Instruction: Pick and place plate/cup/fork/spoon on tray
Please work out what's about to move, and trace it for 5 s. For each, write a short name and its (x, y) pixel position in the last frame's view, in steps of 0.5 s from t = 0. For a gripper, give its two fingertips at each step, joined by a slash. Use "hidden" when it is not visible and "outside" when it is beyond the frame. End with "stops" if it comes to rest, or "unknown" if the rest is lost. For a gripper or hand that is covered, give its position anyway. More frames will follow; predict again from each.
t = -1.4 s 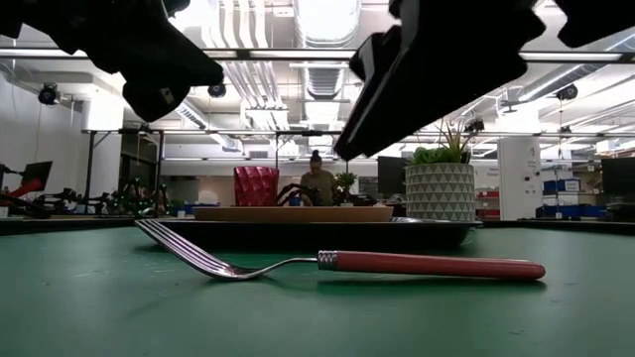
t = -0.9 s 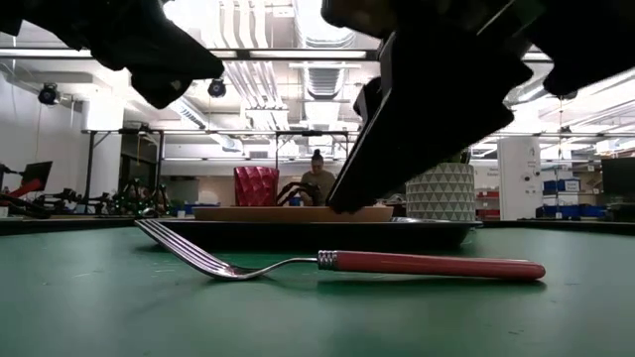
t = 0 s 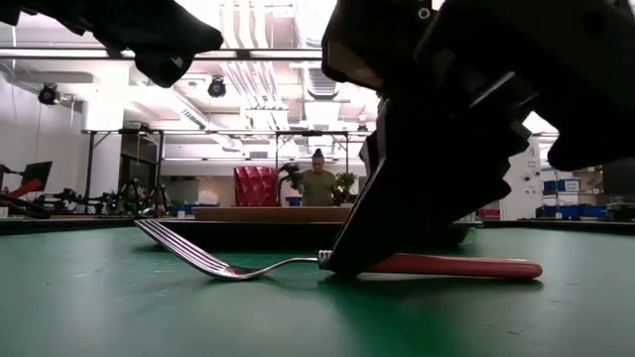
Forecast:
metal fork with red handle: (341, 261) (334, 261) (385, 118) (361, 69) (357, 140) (361, 201) hidden hidden hidden hidden hidden
robot's left gripper: (216, 40)/(216, 40) (216, 40)/(216, 39) (226, 39)/(225, 38) (228, 36)/(228, 36) (231, 39)/(231, 38) (233, 42)/(233, 42) (233, 43)/(233, 42) (227, 44)/(227, 44) (176, 44)/(176, 44) (147, 55)/(147, 55) (139, 67)/(139, 67)
robot's right gripper: (292, 228)/(293, 230) (277, 228)/(278, 229) (320, 90)/(318, 94) (341, 58)/(340, 59) (336, 134)/(336, 135) (327, 196)/(327, 196) (322, 212)/(322, 211) (324, 177)/(324, 178) (344, 78)/(342, 81) (384, 63)/(382, 65) (409, 72)/(406, 74)

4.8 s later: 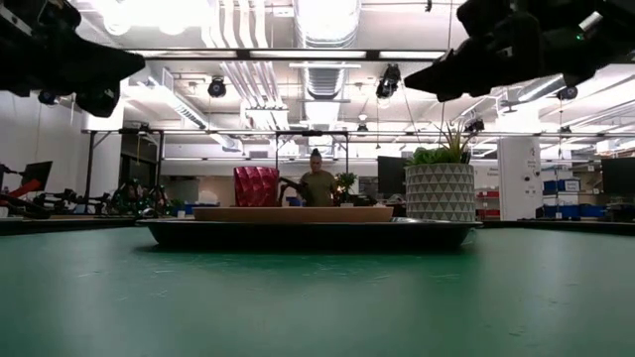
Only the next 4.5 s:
robot's left gripper: (141, 65)/(141, 64) (139, 68)/(139, 68) (139, 68)/(139, 68) (140, 74)/(140, 74) (140, 76)/(140, 75) (140, 79)/(140, 79) (141, 89)/(141, 88) (142, 106)/(142, 106) (141, 126)/(141, 126) (139, 145)/(139, 145)
robot's right gripper: (397, 72)/(395, 73) (430, 74)/(428, 76) (468, 77)/(465, 79) (484, 86)/(481, 87) (490, 87)/(487, 88) (485, 98)/(482, 102) stops

